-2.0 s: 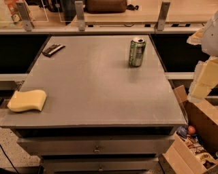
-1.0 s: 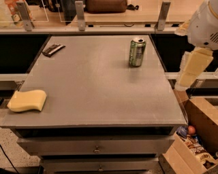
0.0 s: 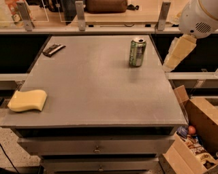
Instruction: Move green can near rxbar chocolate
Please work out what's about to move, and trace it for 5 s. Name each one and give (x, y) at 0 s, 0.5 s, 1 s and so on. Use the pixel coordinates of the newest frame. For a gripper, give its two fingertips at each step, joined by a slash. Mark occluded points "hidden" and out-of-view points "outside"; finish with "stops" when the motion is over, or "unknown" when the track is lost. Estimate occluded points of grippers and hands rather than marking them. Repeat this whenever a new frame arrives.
green can: (137, 52) (137, 52) (137, 52) (137, 52) (137, 52) (137, 52) (133, 52) (131, 52) (130, 52) (123, 51) (108, 48)
robot gripper with yellow fingers: (166, 70)/(165, 63) (164, 66)/(163, 59) (157, 63)/(157, 56) (148, 61)/(148, 54) (138, 62)/(141, 51) (129, 62)/(133, 49) (124, 59)/(127, 50) (123, 58)/(127, 50) (124, 57)/(126, 50) (116, 56)/(119, 49) (102, 53)/(104, 46)

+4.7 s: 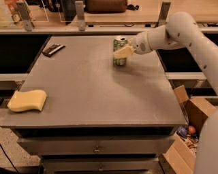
green can: (120, 51) (102, 47) (84, 43) (78, 42) (75, 43) (72, 42) (69, 41) (66, 40) (64, 41) (62, 42) (61, 42)
robot gripper with yellow fingers: (114, 55)/(116, 48) (96, 52)/(98, 45) (78, 48)/(80, 41) (71, 47)/(73, 41) (67, 48)/(69, 41) (64, 47)/(67, 40) (61, 45)/(64, 39) (58, 44)/(60, 38) (56, 45)/(59, 39) (53, 45)/(56, 39) (50, 47)/(55, 39)

